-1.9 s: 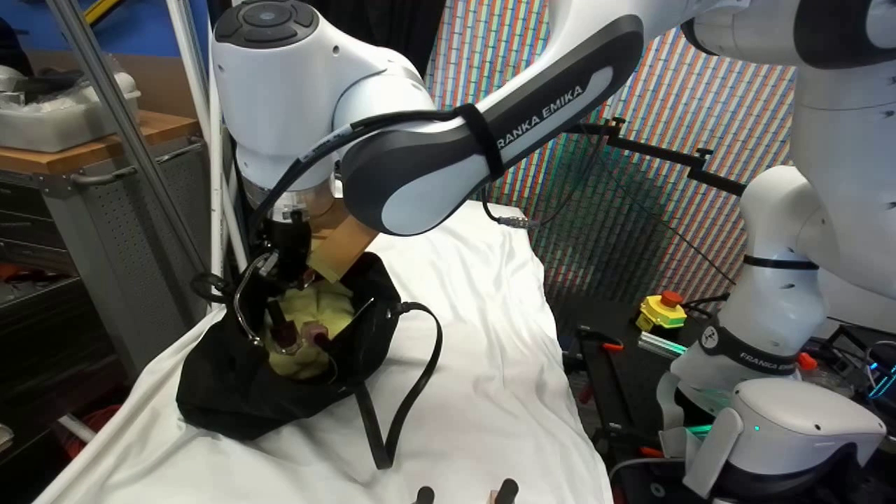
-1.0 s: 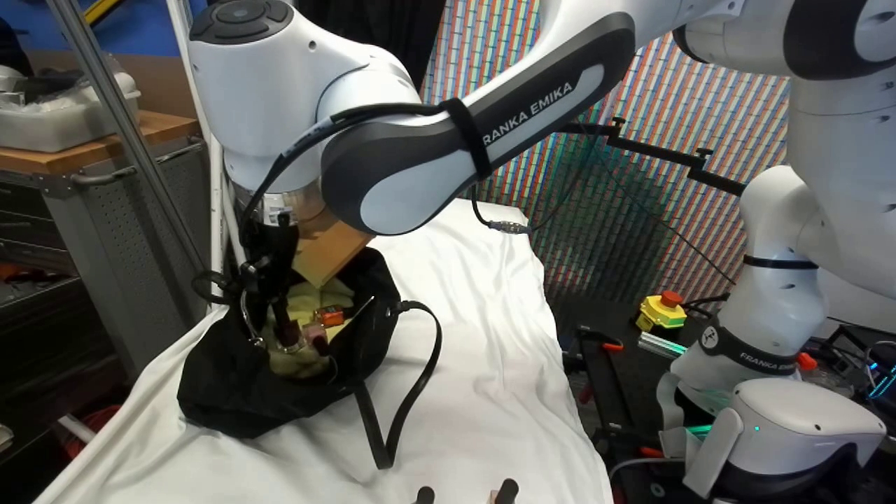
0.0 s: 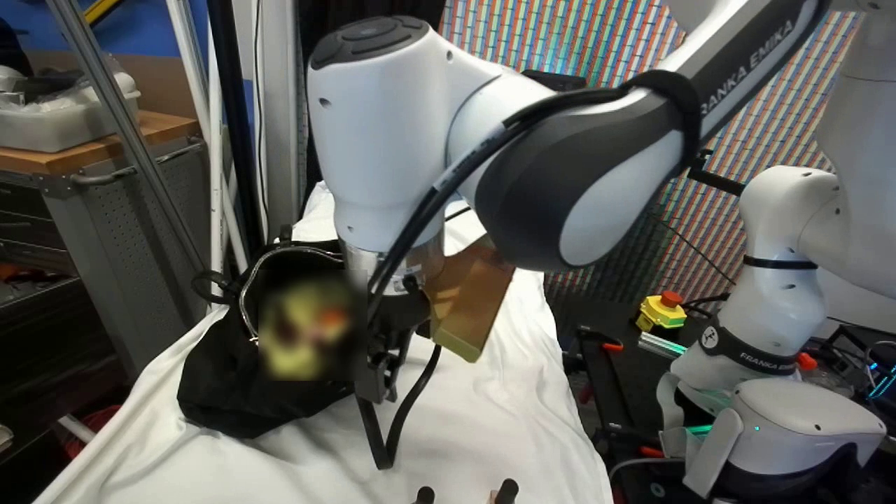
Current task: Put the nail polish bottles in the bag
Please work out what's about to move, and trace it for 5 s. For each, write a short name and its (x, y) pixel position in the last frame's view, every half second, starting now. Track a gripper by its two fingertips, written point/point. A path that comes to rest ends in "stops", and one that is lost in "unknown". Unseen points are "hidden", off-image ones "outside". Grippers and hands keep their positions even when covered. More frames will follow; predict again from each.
gripper: (421, 334)/(388, 392) (472, 410)/(450, 484) (497, 444)/outside (497, 454)/outside (493, 464)/outside (491, 466)/outside (493, 468)/outside (496, 469)/outside (497, 481)/outside (499, 495)/outside (475, 458)/(477, 493)

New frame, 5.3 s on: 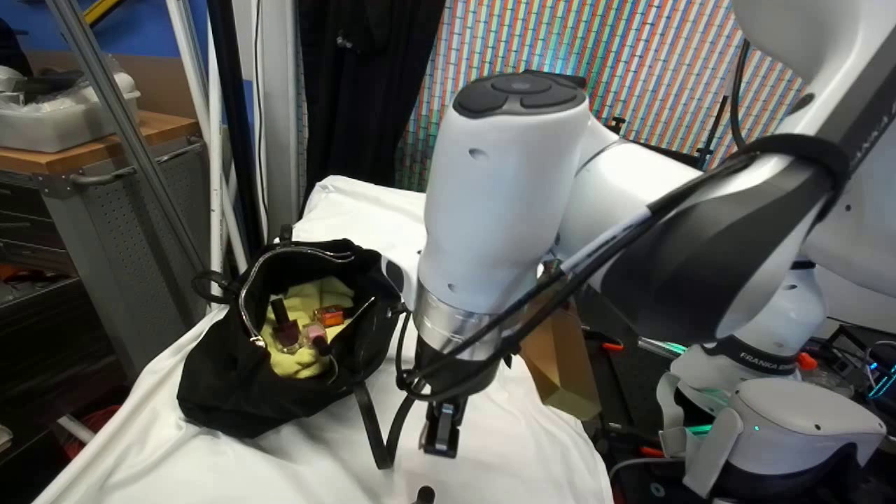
peach nail polish bottle: (434, 431) (351, 332) (325, 290) (308, 273) (307, 298) (311, 317) (311, 318) hidden hidden hidden (311, 318)
gripper: (439, 419)/(435, 451) (374, 335)/(359, 359) (336, 282)/(319, 300) (314, 269)/(297, 285) (304, 257)/(275, 283) (306, 256)/(264, 295) (316, 280)/(274, 326) (370, 333)/(323, 387) (423, 374)/(371, 432) (452, 428)/(394, 496) (473, 475)/outside

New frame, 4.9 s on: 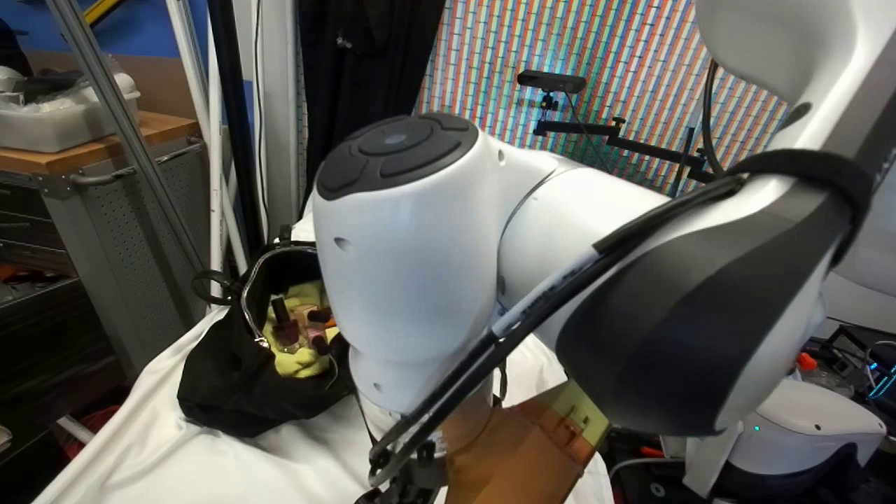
gripper: (469, 464)/outside (483, 497)/outside outside outside outside (467, 503)/outside (460, 491)/outside (462, 502)/outside stops

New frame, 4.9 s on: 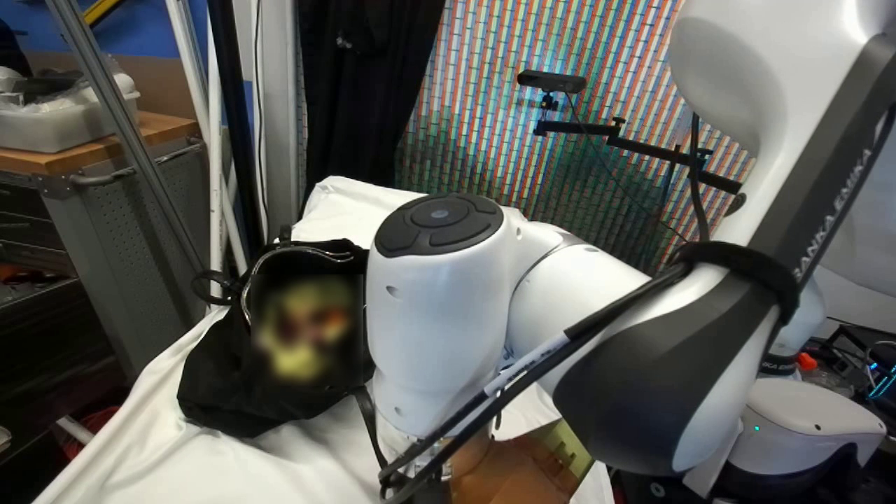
pink nail polish bottle: hidden hidden hidden hidden hidden hidden hidden (420, 496) (390, 451) (358, 360) (342, 318)
gripper: (459, 502)/outside (459, 503)/outside outside (453, 496)/outside (450, 496)/outside (443, 498)/outside outside (425, 494)/outside (399, 445)/(374, 468) (368, 352)/(343, 367) (348, 283)/(324, 294)

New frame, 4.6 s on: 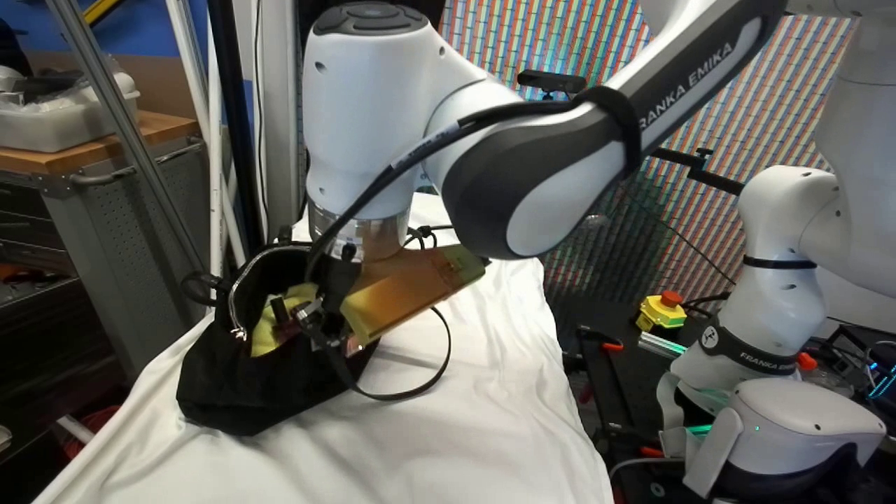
pink nail polish bottle: (351, 340) (340, 312) (328, 284) (315, 281) (300, 294) (285, 307) (284, 308) (284, 308) hidden hidden hidden
gripper: (363, 334)/(338, 349) (347, 274)/(323, 285) (340, 265)/(318, 276) (325, 272)/(292, 291) (322, 264)/(271, 294) (331, 285)/(275, 319) (380, 344)/(321, 390) (408, 385)/(348, 445) (406, 415)/(343, 487) (384, 445)/outside (370, 475)/outside

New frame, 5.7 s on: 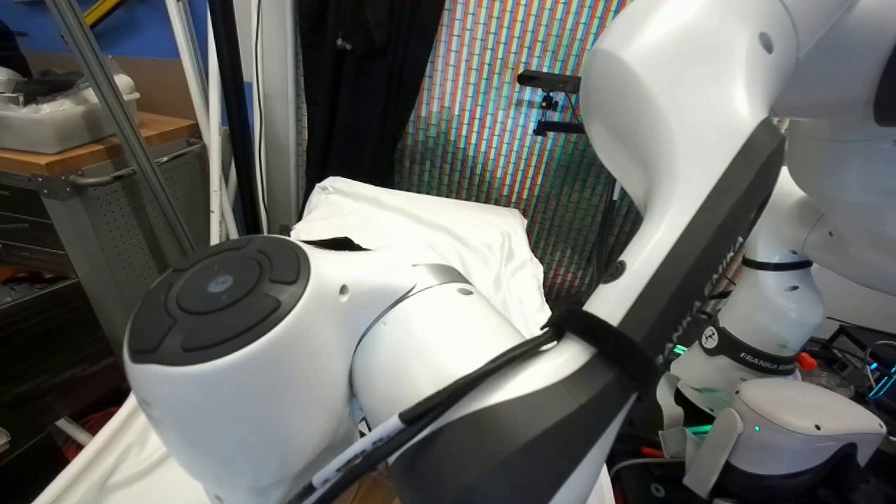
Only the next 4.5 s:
mauve nail polish bottle: hidden hidden hidden hidden hidden hidden hidden hidden (281, 329) (285, 278)
gripper: (356, 501)/outside outside outside outside outside outside (321, 502)/outside (297, 405)/(265, 432) (295, 328)/(265, 345) (296, 282)/(267, 294)

